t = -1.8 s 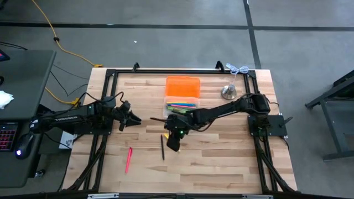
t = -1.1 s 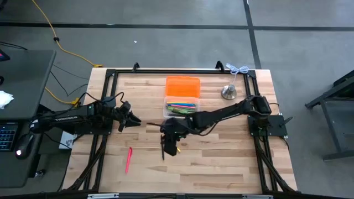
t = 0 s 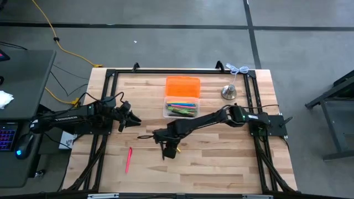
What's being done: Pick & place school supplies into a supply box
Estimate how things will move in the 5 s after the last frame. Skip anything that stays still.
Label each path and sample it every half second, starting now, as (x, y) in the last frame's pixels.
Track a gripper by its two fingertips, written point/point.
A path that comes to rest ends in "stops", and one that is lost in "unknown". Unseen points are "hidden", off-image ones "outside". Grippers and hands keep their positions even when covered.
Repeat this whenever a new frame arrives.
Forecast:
yellow pen: (173, 143) (173, 143) (173, 142) (173, 141) (169, 133) (158, 127) (142, 123) (140, 117) (138, 111) stops
robot's left gripper: (141, 122)/(140, 125) (141, 122)/(140, 125) (141, 122)/(140, 125) (141, 122)/(140, 125) (141, 121)/(140, 125) (142, 121)/(140, 124) (139, 112)/(136, 116) (140, 111)/(137, 115) (140, 111)/(136, 115) (139, 108)/(136, 112) (139, 107)/(136, 111)
robot's right gripper: (170, 145)/(171, 142) (173, 147)/(174, 144) (173, 143)/(174, 142) (173, 142)/(173, 141) (171, 136)/(171, 136) (159, 129)/(159, 129) (141, 123)/(141, 123) (139, 115)/(139, 115) (138, 111)/(138, 111) stops

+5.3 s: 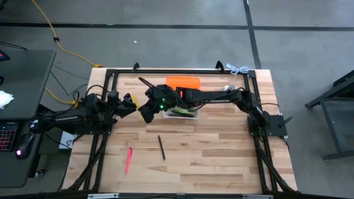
yellow pen: (138, 107) (138, 108) (138, 109) (137, 111) (138, 111) (138, 111) (138, 111) (138, 111) (141, 110) (145, 109) (149, 107)
robot's left gripper: (139, 107)/(136, 111) (140, 104)/(137, 108) (140, 103)/(138, 107) (140, 104)/(139, 106) (140, 104)/(139, 106) (140, 104)/(139, 106) (140, 104)/(139, 106) (140, 106)/(139, 107) (141, 102)/(141, 104) (148, 102)/(147, 104) (152, 102)/(152, 104)
robot's right gripper: (139, 108)/(139, 108) (138, 108)/(138, 108) (137, 111)/(137, 111) (137, 112)/(137, 112) (137, 112)/(137, 112) (136, 114)/(138, 112) (140, 117)/(142, 113) (155, 119)/(158, 113) (166, 112)/(169, 105) (177, 111)/(180, 105) (190, 110)/(193, 105)

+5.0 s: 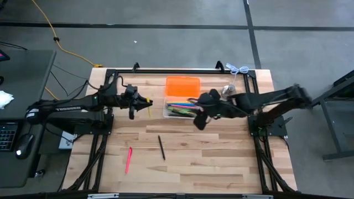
yellow pen: (149, 107) (165, 103) (174, 101) (177, 102) (178, 103) (178, 103) (179, 106) stops
robot's left gripper: (152, 102)/(152, 104) (168, 100)/(168, 102) (180, 98)/(181, 100) (182, 101)/(183, 103) (184, 102)/(184, 105) (185, 103)/(185, 105) (184, 102)/(184, 105) (185, 104)/(185, 107) stops
robot's right gripper: (190, 110)/(193, 105) (205, 108)/(207, 104) (214, 108)/(216, 104) (218, 108)/(219, 104) stops

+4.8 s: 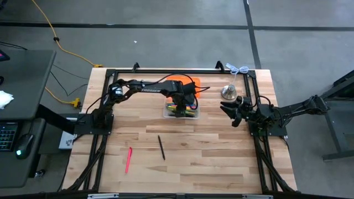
robot's left gripper: (184, 105)/(184, 109) (185, 98)/(185, 104) (176, 97)/(177, 103) (168, 107)/(170, 113) (165, 122)/(168, 128) (161, 134)/(166, 139) (158, 137)/(163, 141) (157, 135)/(164, 137) (162, 137)/(168, 137) (160, 142)/(166, 142) (158, 144)/(164, 144)

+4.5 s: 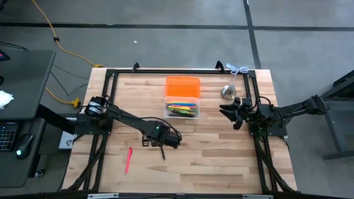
black pen: (161, 148) (161, 148) (161, 148) (161, 148) (160, 148) (161, 146) (163, 145) (172, 135) (183, 132) (192, 137) (198, 142)
robot's left gripper: (160, 142)/(166, 142) (158, 144)/(164, 144) (157, 144)/(163, 144) (157, 145)/(162, 144) (160, 143)/(160, 143) (160, 143)/(161, 143) (165, 141)/(165, 141) (174, 130)/(175, 130) (184, 129)/(185, 130) (194, 134)/(194, 134) (200, 139)/(200, 140)

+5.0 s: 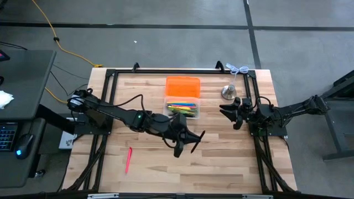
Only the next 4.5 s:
black pen: (198, 142) (191, 132) (187, 113) (182, 106) (177, 98) (174, 89) (176, 90) (179, 94) (180, 101) (180, 107)
robot's left gripper: (200, 139)/(200, 140) (194, 129)/(194, 130) (187, 113)/(187, 114) (182, 102)/(182, 102) (179, 97)/(180, 97) (177, 85)/(177, 86) (179, 88)/(179, 89) (183, 93)/(183, 93) (184, 100)/(184, 101) (184, 107)/(184, 108)

